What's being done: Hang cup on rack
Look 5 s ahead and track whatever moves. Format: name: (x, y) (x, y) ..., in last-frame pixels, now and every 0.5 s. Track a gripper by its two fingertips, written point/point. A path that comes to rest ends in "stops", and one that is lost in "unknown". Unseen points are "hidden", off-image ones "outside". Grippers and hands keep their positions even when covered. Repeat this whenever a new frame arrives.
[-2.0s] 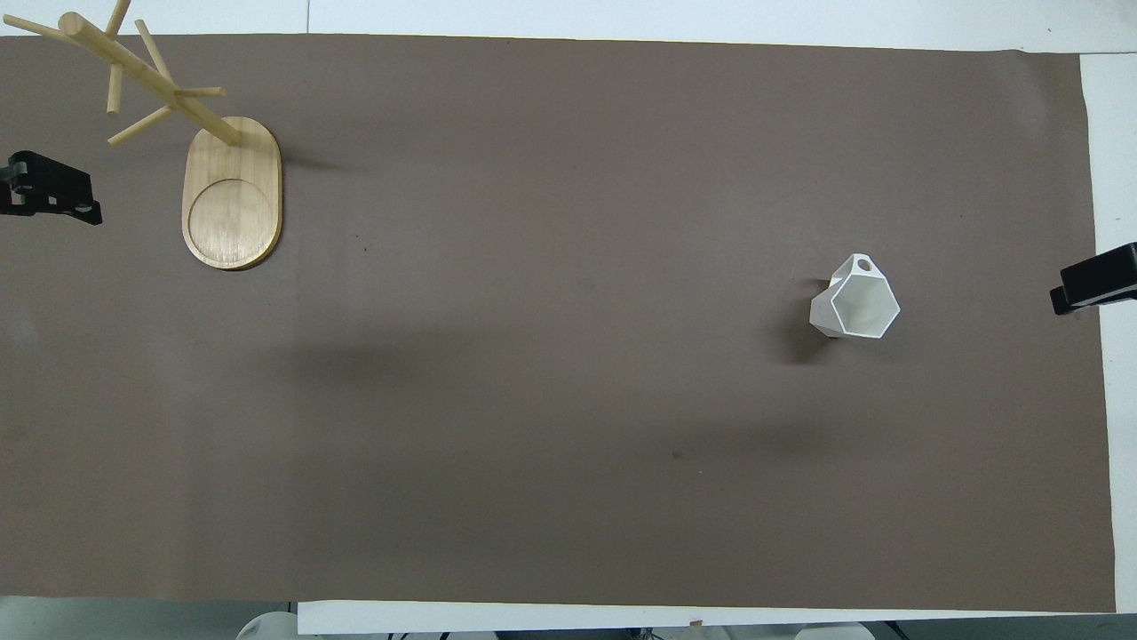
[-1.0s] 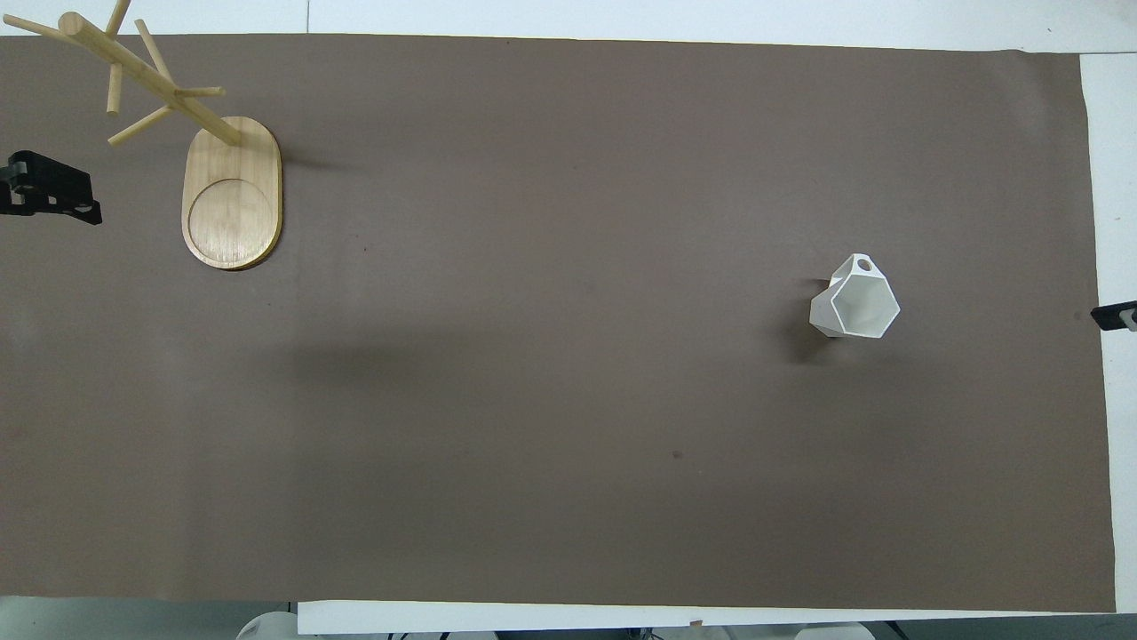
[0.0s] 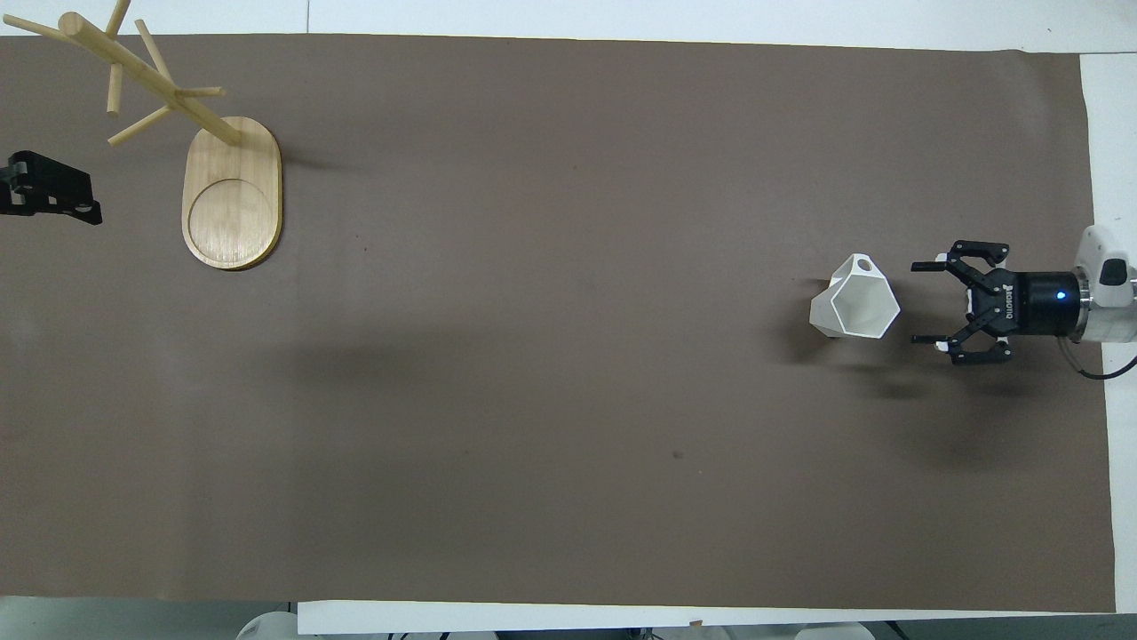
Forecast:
white hexagonal cup: (856, 299) (854, 299) (849, 299) (849, 297) (827, 293) (629, 260) (455, 266) (412, 283) (416, 281) (416, 281) (422, 271)
robot's left gripper: (83, 212)/outside (83, 212)/outside (83, 212)/outside (83, 212)/outside (83, 212)/outside (84, 212)/outside (193, 209)/(96, 224) (366, 237)/(274, 247) (395, 279)/(306, 289) (388, 306)/(356, 310) (385, 290)/(380, 290)
robot's right gripper: (910, 269)/(910, 335) (874, 268)/(874, 333) (855, 278)/(854, 341) (833, 274)/(833, 338) (800, 280)/(803, 333) (605, 229)/(604, 290) (431, 250)/(410, 318) (415, 263)/(393, 329) (417, 261)/(395, 327) (417, 261)/(394, 327) (422, 251)/(396, 324)

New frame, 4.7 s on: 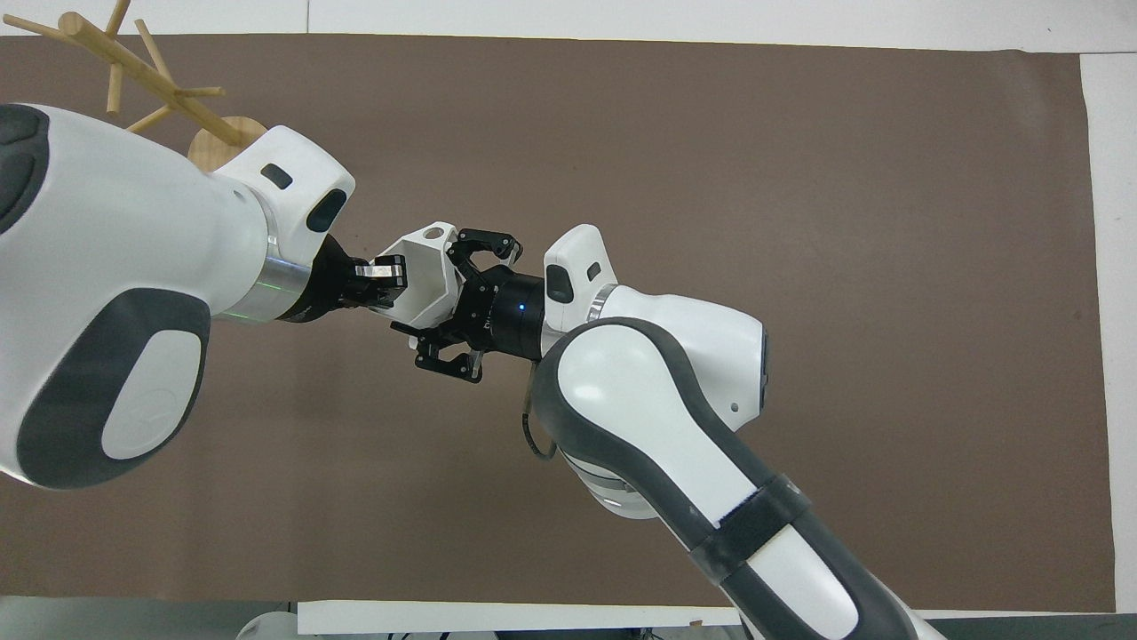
white hexagonal cup: (421, 277) (423, 266) (377, 240) (324, 182) (279, 107) (267, 92) (282, 103) (267, 109) (236, 114) (214, 118) (221, 122)
robot's left gripper: (382, 297)/(377, 298) (378, 282)/(374, 283) (331, 264)/(328, 265) (273, 181)/(270, 182) (248, 128)/(246, 130) (240, 119)/(238, 121) (254, 131)/(252, 133) (238, 128)/(236, 130) (198, 146)/(196, 149) (183, 134)/(169, 154) (187, 198)/(134, 247)
robot's right gripper: (417, 258)/(394, 323) (436, 251)/(407, 329) (582, 229)/(555, 305) (783, 180)/(770, 259) (944, 164)/(918, 239) (1074, 216)/(993, 255) (1125, 264)/(1022, 280) outside/(1035, 282) stops

